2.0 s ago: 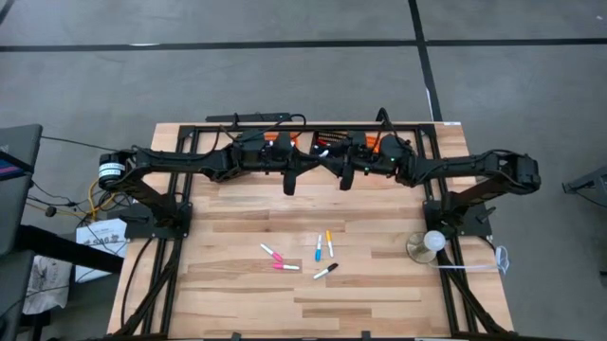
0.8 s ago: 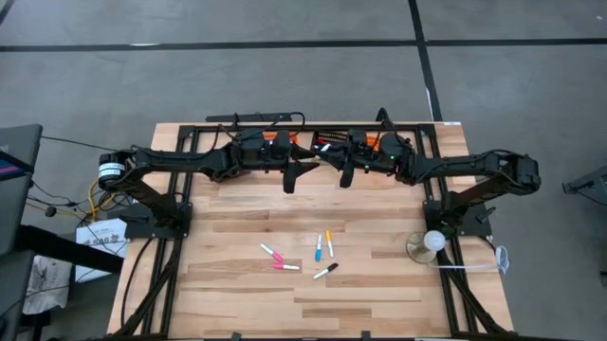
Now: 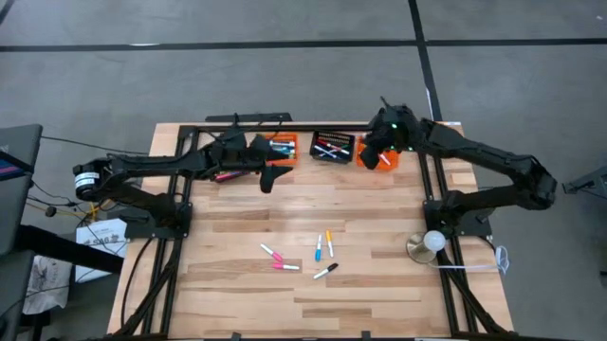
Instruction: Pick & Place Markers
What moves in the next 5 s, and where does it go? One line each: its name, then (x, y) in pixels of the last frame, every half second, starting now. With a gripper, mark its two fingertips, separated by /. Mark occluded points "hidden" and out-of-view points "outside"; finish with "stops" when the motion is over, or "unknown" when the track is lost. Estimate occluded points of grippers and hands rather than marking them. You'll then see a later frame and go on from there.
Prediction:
robot's left gripper: (291, 155)/(294, 167) (286, 169)/(288, 179) (286, 170)/(289, 180) (286, 170)/(289, 179) (286, 170)/(289, 179) (286, 170)/(289, 180) (286, 170)/(288, 180) (287, 173)/(288, 183) stops
robot's right gripper: (361, 140)/(362, 139) (369, 151)/(369, 150) (377, 155)/(377, 153) (372, 156)/(372, 154) (369, 159)/(370, 156) (368, 147)/(370, 142) (361, 162)/(362, 157) (359, 205)/(358, 199) (338, 230)/(340, 225) (333, 250)/(336, 245) (327, 249)/(336, 240)

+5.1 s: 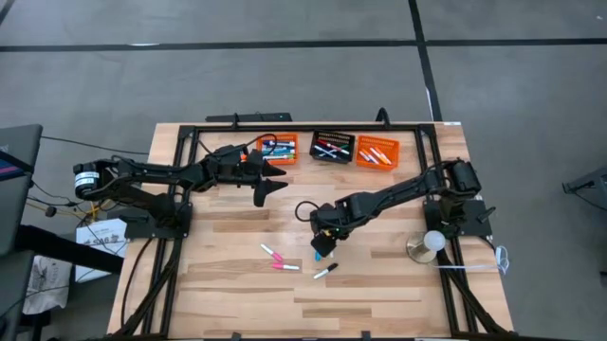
yellow-capped marker: (330, 243) (330, 243) (330, 242) hidden hidden (342, 232) hidden (349, 185) (357, 164) (347, 148) hidden
robot's left gripper: (287, 174)/(288, 185) (287, 174)/(288, 185) (281, 175)/(280, 187) (264, 180)/(262, 192) (264, 183)/(261, 195) (264, 183)/(261, 195) (264, 187)/(261, 199) (264, 188)/(261, 199) (264, 179)/(263, 190) stops
robot's right gripper: (326, 245)/(335, 236) (327, 242)/(338, 233) (330, 243)/(340, 235) (335, 242)/(341, 234) (340, 235)/(342, 232) (340, 230)/(341, 228) (336, 213)/(336, 212) (347, 184)/(347, 184) (359, 168)/(358, 168) (349, 145)/(350, 144) (379, 131)/(380, 130)

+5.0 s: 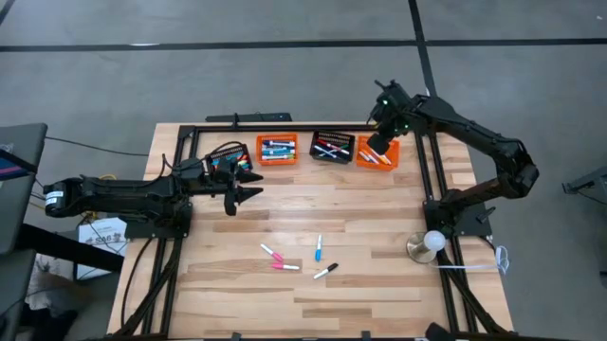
robot's right gripper: (379, 131)/(380, 130) (379, 137)/(380, 135) (376, 151)/(376, 150) (376, 155)/(377, 153) (375, 156)/(378, 151) (375, 153)/(378, 148) (360, 191)/(361, 185) (347, 215)/(346, 208) (336, 250)/(334, 244) (330, 272)/(327, 266) (329, 275)/(327, 269)

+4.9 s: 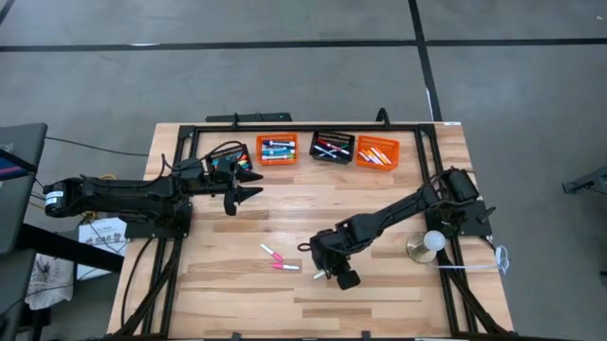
black-capped marker: (326, 271) (326, 271) (326, 271) (326, 271) (326, 272) hidden hidden hidden (330, 245) (330, 215) (340, 180)
robot's right gripper: (330, 275)/(327, 269) (330, 274)/(327, 268) (329, 273)/(326, 267) (333, 270)/(330, 264) (330, 276)/(327, 270) (329, 278)/(325, 273) (328, 273)/(326, 270) (327, 270)/(327, 269) (332, 258)/(332, 257) (325, 221)/(324, 221) (340, 177)/(338, 177)

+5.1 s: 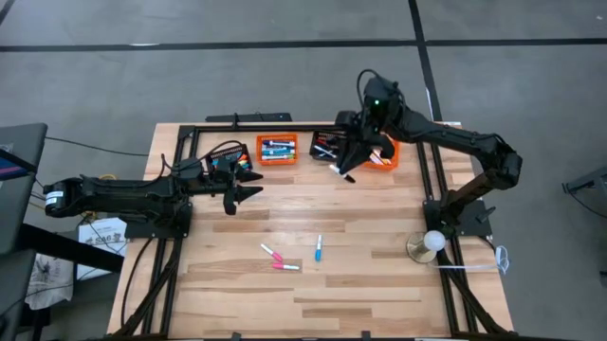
black-capped marker: (342, 173) (355, 158) (363, 149) hidden (373, 150) stops
robot's right gripper: (341, 174)/(339, 174) (335, 167)/(334, 167) (368, 138)/(368, 137) (371, 149)/(371, 147) (367, 150)/(368, 149) (368, 151)/(370, 149) (366, 155)/(369, 151) (357, 133)/(360, 128) (380, 135)/(383, 130) (392, 158)/(395, 154) (398, 167)/(400, 163)

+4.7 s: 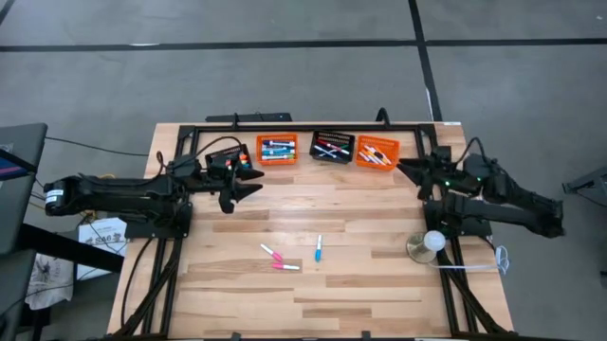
robot's left gripper: (264, 175)/(263, 187) (271, 185)/(270, 196) (275, 212)/(276, 224) (270, 232)/(268, 245) (269, 244)/(266, 257) (275, 246)/(271, 259) (275, 245)/(271, 258) (276, 243)/(272, 256) (277, 242)/(274, 255) (277, 243)/(275, 254) (277, 241)/(275, 250)

